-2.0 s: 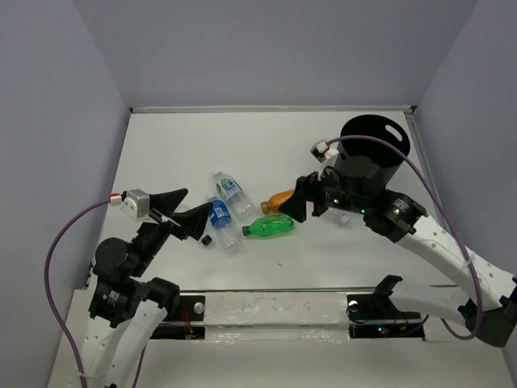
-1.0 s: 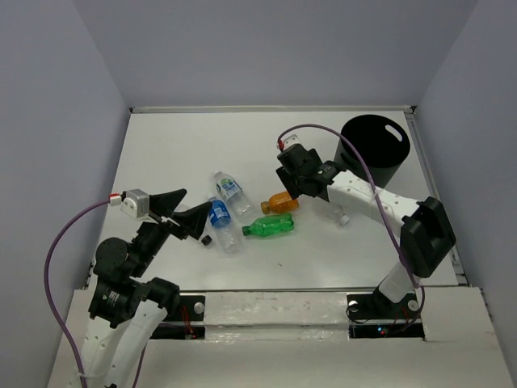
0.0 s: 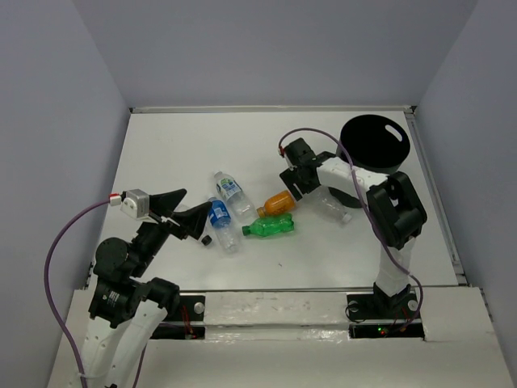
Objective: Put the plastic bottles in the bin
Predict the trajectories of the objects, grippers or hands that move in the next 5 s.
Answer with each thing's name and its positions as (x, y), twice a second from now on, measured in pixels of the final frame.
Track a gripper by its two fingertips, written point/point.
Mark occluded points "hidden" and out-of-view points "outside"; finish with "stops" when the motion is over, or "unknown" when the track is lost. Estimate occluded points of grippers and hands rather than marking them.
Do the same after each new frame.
clear unlabelled bottle: (328, 205) (327, 195) (337, 156) (381, 102) (375, 122) hidden hidden hidden hidden hidden hidden
clear bottle with blue-green-white label: (234, 196) (234, 196) (234, 196) (234, 196) (234, 196) (234, 196) (235, 197) (236, 195) (233, 181) (348, 89) (371, 127)
left gripper: (187, 190)/(212, 203) (187, 190)/(212, 203) (187, 190)/(212, 203) (188, 190)/(213, 204) (183, 190)/(209, 201) (169, 189)/(197, 192) (158, 192)/(186, 188) stops
right gripper: (297, 200)/(317, 187) (303, 187)/(322, 178) (317, 152)/(338, 148) (364, 103)/(391, 107) (331, 131)/(360, 134) (262, 165)/(285, 160) (227, 188)/(249, 180) (223, 195)/(242, 186) (222, 185)/(239, 177) (331, 104)/(356, 105) (355, 129)/(381, 132)

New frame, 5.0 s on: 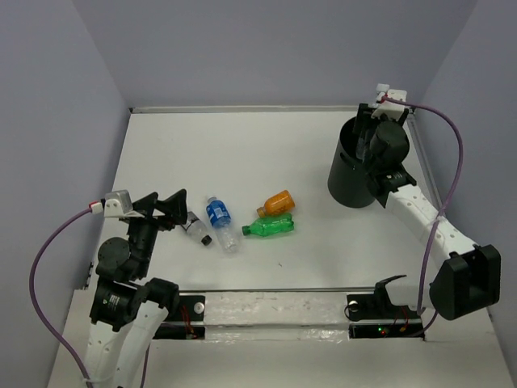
clear bottle with blue-green-white label: (371, 127) (375, 158) (378, 165) (379, 165) (379, 165) (379, 165) hidden hidden hidden (379, 164) (379, 164)
clear bottle with blue label: (223, 225) (223, 225) (223, 225) (224, 226) (224, 222) (224, 208) (361, 106) (377, 119) (370, 152) stops
left gripper: (157, 192)/(186, 189) (156, 192)/(184, 189) (149, 193)/(178, 187) (142, 194)/(171, 186) (143, 195)/(172, 187) (144, 195)/(173, 188) (145, 195)/(174, 188) (145, 195)/(174, 188) (145, 195)/(174, 188) (133, 197)/(161, 186) (123, 200)/(151, 186)
right gripper: (355, 129)/(381, 132) (343, 131)/(379, 137) (266, 168)/(287, 167) (208, 220)/(231, 212) (211, 222)/(229, 214) (211, 208)/(229, 202) (343, 115)/(368, 120) (361, 122)/(386, 127) (358, 126)/(394, 134) (251, 191)/(272, 185) (192, 232)/(207, 220)

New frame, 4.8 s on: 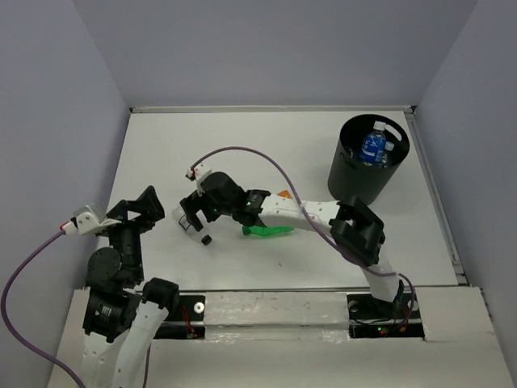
clear bottle with blue label: (371, 152) (371, 152) (371, 153) hidden hidden hidden (371, 158) (369, 162) (368, 165) (368, 165) hidden
small clear bottle with black cap: (192, 225) (192, 224) (214, 197) (303, 149) (361, 125) hidden (364, 149) (360, 152) (355, 155) stops
green bottle: (269, 226) (269, 226) (269, 226) (269, 226) (269, 226) (269, 226) (269, 226) (268, 228) (264, 231) (260, 234) (257, 234)
right gripper: (197, 231)/(212, 218) (186, 234)/(200, 222) (206, 211)/(221, 202) (291, 160)/(310, 157) (347, 133)/(368, 135) (325, 144)/(343, 148) (294, 191)/(309, 187) (275, 237)/(286, 222) (271, 248)/(278, 230) (264, 252)/(271, 234) (255, 249)/(265, 233)

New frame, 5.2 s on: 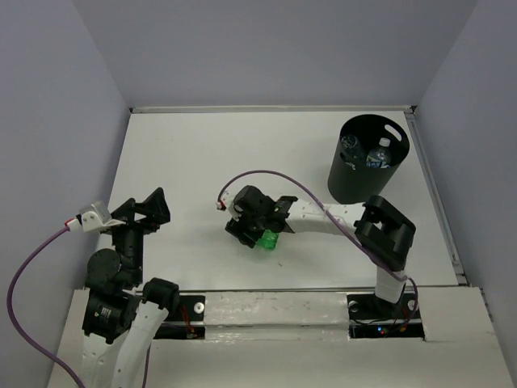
green bottle: (255, 234) (310, 189) (374, 143) (381, 148) (382, 151) (382, 151) stops
orange bottle: hidden hidden (278, 209) (279, 211) (279, 216) (282, 201) (285, 177) (305, 139) (340, 143) (359, 150) (358, 150)
left gripper: (133, 198)/(161, 187) (133, 198)/(161, 187) (133, 198)/(161, 188) (133, 198)/(162, 188) (134, 197)/(162, 188) (135, 197)/(163, 187) (135, 197)/(164, 187) (136, 197)/(164, 187) (136, 197)/(164, 187) (138, 195)/(167, 187) (147, 188)/(176, 183)
right gripper: (250, 247)/(262, 232) (300, 194)/(318, 187) (358, 139)/(383, 140) (361, 133)/(398, 136) (294, 191)/(313, 182) (278, 205)/(292, 191) (282, 191)/(298, 178) (299, 162)/(318, 155) (330, 149)/(354, 148) (345, 149)/(376, 148) (351, 170)/(376, 155)

